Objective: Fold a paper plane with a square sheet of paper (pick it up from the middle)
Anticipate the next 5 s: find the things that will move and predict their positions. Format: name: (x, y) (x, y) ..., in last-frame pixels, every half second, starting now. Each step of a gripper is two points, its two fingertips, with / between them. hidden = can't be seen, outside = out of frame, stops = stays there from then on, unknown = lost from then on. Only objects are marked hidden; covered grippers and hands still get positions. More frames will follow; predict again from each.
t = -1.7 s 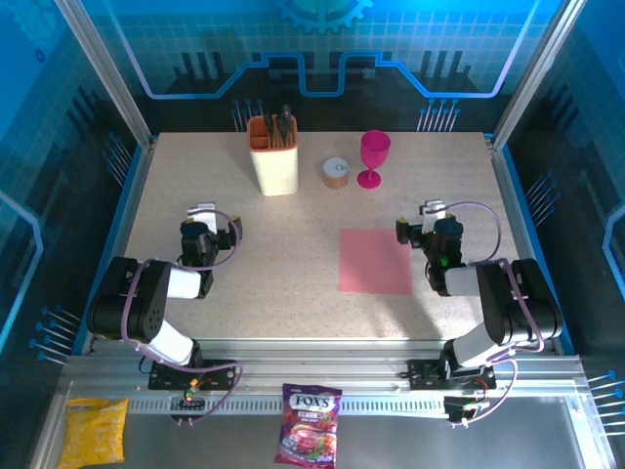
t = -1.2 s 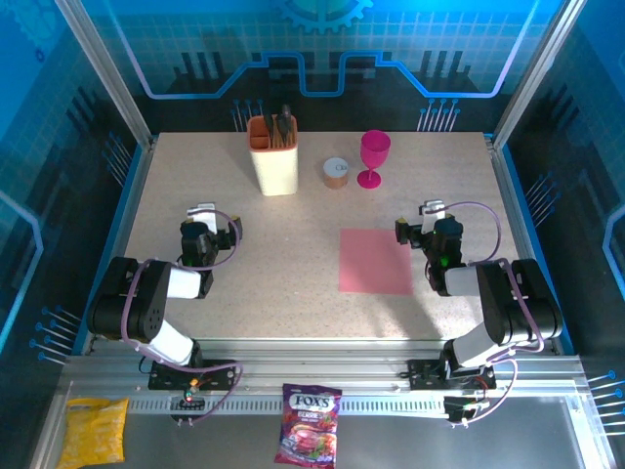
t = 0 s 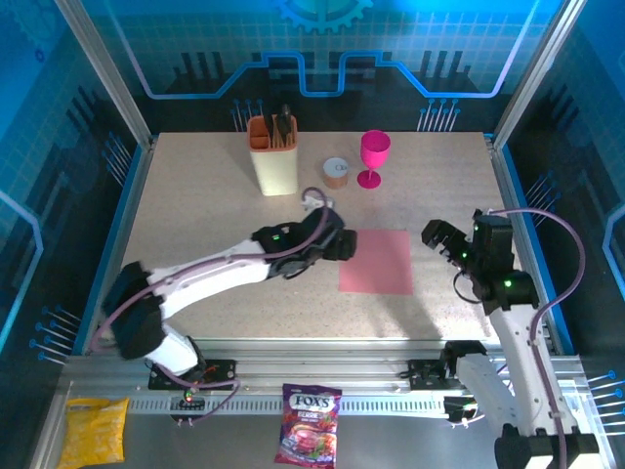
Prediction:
pink square paper sheet: (376, 261) (376, 261) (376, 261) (373, 261) (360, 263) (348, 264) (335, 265) (323, 265) (315, 266) stops
robot's left gripper: (310, 233)/(346, 237) (360, 242)/(396, 247) (366, 248)/(401, 252) (360, 255)/(393, 259) (350, 260)/(383, 264) (312, 264)/(345, 268) (298, 258)/(332, 261) (296, 261)/(330, 262) (297, 263)/(328, 262) (297, 265)/(327, 265) (302, 265)/(327, 265)
robot's right gripper: (431, 229)/(461, 248) (446, 239)/(469, 265) (441, 241)/(463, 266) (440, 240)/(461, 265) (435, 238)/(456, 262) (406, 244)/(431, 261) (376, 264)/(406, 274) (383, 261)/(415, 269) (379, 266)/(410, 273) stops

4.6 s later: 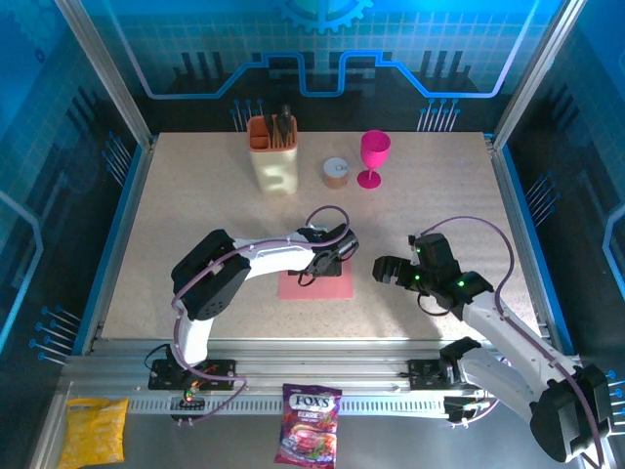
pink square paper sheet: (315, 266) (315, 265) (312, 265) (312, 265) (312, 265) (312, 265) (309, 266) (319, 257) (342, 257) (342, 271) (332, 272)
robot's left gripper: (298, 265)/(327, 265) (303, 265)/(327, 264) (300, 264)/(325, 265) (301, 254)/(332, 253) (296, 258)/(328, 257) (298, 262)/(327, 261) (299, 262)/(323, 261) (308, 248)/(320, 247) (332, 255)/(343, 254) (322, 265)/(338, 262) (308, 261)/(328, 260)

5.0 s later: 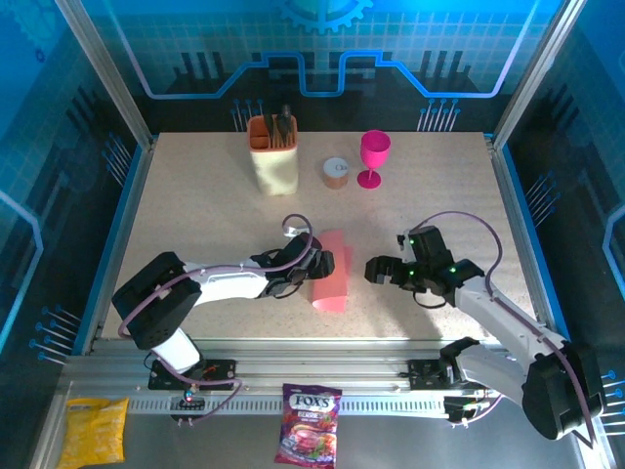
robot's left gripper: (308, 261)/(328, 260) (302, 265)/(323, 266) (301, 272)/(322, 271) (301, 269)/(324, 268) (300, 270)/(323, 268) (304, 268)/(326, 265) (305, 272)/(328, 270) stops
robot's right gripper: (369, 272)/(398, 278) (369, 270)/(383, 274) (362, 270)/(362, 270) (347, 269)/(347, 269) (349, 259)/(350, 259) (362, 262)/(362, 262) (362, 265)/(363, 265) (359, 267)/(359, 267) (356, 270)/(357, 270) stops

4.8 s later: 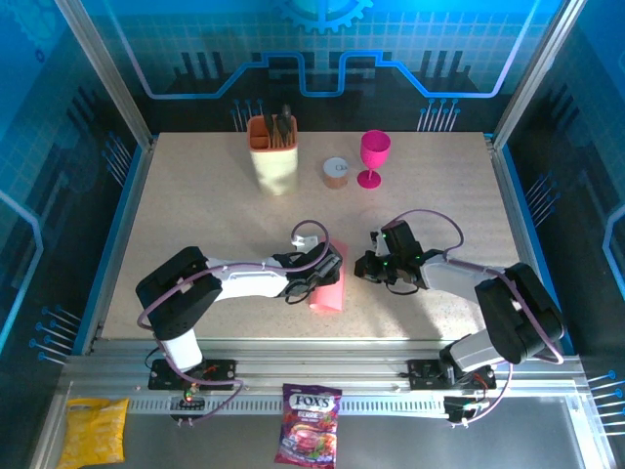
robot's left gripper: (307, 272)/(330, 268) (306, 273)/(329, 269) (307, 273)/(330, 269) (306, 273)/(330, 269) (302, 263)/(329, 259) (308, 258)/(317, 258) (322, 260)/(325, 260) (318, 267)/(320, 268) (314, 270)/(317, 270) (316, 249)/(317, 249) (312, 255)/(312, 255)
robot's right gripper: (355, 271)/(355, 272) (355, 272)/(355, 272) (345, 273)/(346, 274) (341, 279)/(341, 279) stops

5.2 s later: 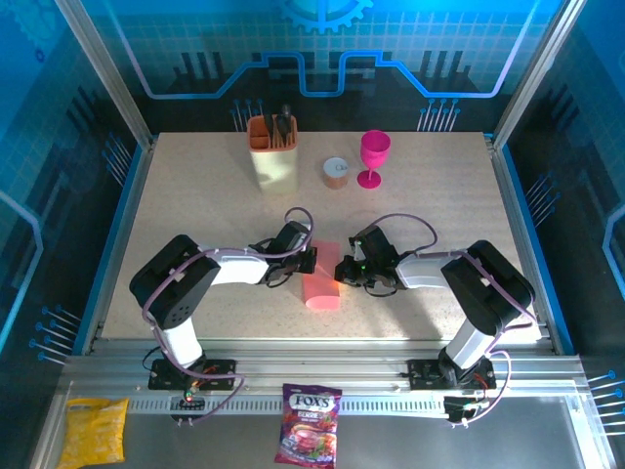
robot's left gripper: (310, 257)/(311, 257) (314, 243)/(314, 243) (309, 245)/(310, 245) (306, 247)/(306, 247) (316, 272)/(316, 272) (304, 294)/(304, 294) (305, 287)/(305, 287) (311, 297)/(311, 297) (314, 278)/(314, 278) (311, 255)/(311, 255) (309, 259)/(309, 259)

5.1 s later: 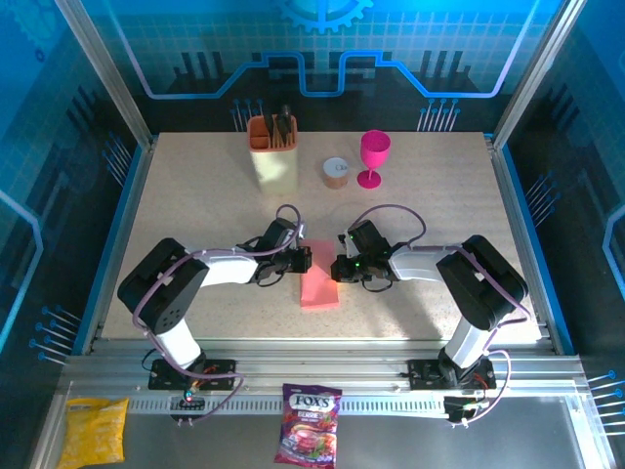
robot's left gripper: (309, 259)/(309, 259) (309, 260)/(309, 260) (309, 260)/(309, 260) (309, 260)/(309, 260) (309, 260)/(309, 260) (306, 256)/(315, 257) (320, 284)/(321, 284) (313, 299)/(313, 299) (303, 279)/(308, 279) (308, 248)/(309, 248) (307, 251)/(307, 251)
robot's right gripper: (333, 276)/(334, 276) (335, 275)/(336, 275) (328, 263)/(329, 263) (316, 271)/(317, 271) (328, 266)/(328, 266) (328, 273)/(328, 273) stops

